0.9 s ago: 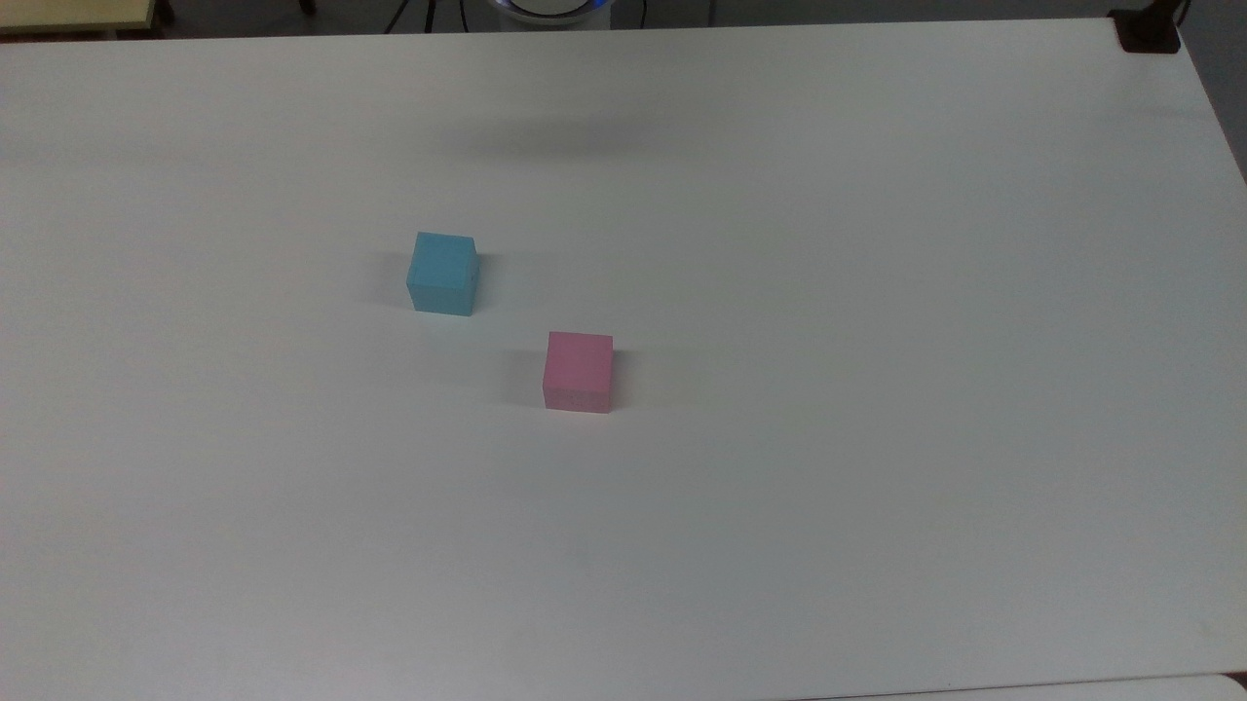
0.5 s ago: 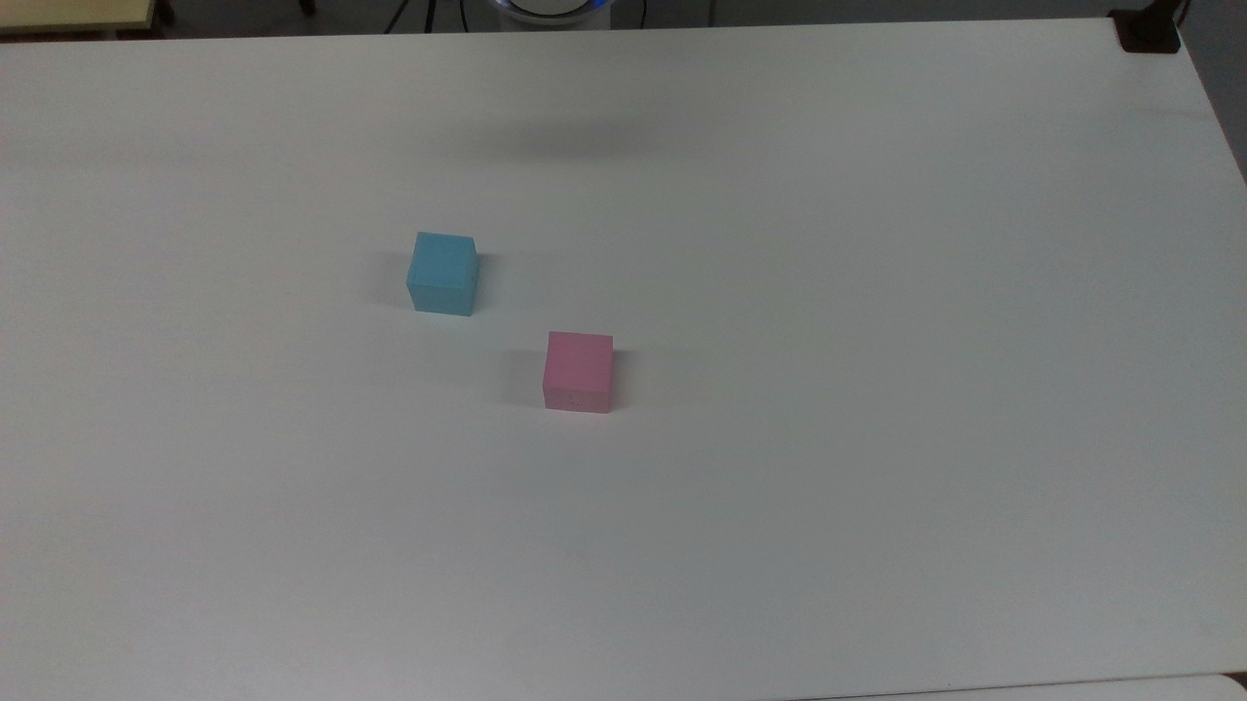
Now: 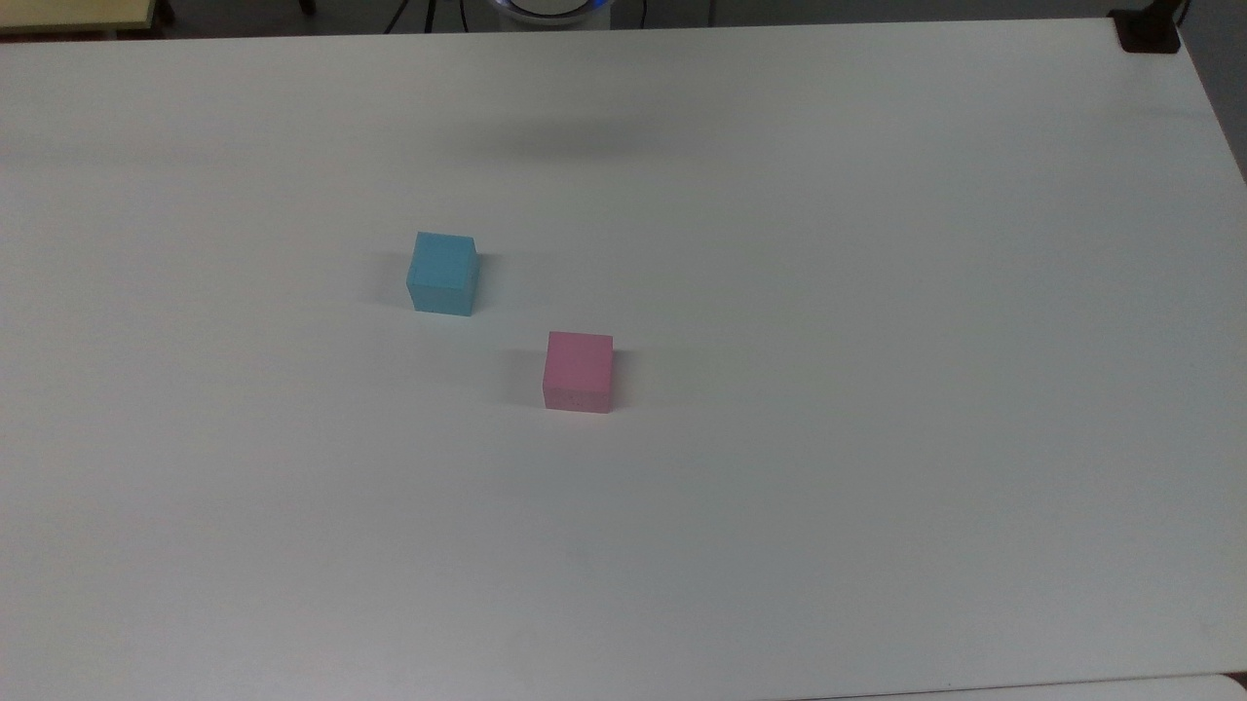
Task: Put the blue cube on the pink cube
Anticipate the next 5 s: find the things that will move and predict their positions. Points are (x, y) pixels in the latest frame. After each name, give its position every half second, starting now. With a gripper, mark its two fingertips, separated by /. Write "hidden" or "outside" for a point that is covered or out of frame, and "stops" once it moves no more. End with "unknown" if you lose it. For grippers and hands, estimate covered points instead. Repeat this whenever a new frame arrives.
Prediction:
blue cube: (442, 273) (442, 273) (442, 273) (442, 273) (442, 273) (447, 274) (465, 276) (506, 293) (555, 337) (576, 348) (566, 350)
robot gripper: outside outside (319, 93)/(431, 92) (352, 199)/(450, 208) (380, 245)/(474, 257) (406, 261)/(487, 273) (432, 265)/(496, 275) (473, 279)/(533, 289) (525, 327)/(584, 335) (541, 337)/(609, 345) (522, 330)/(624, 341)

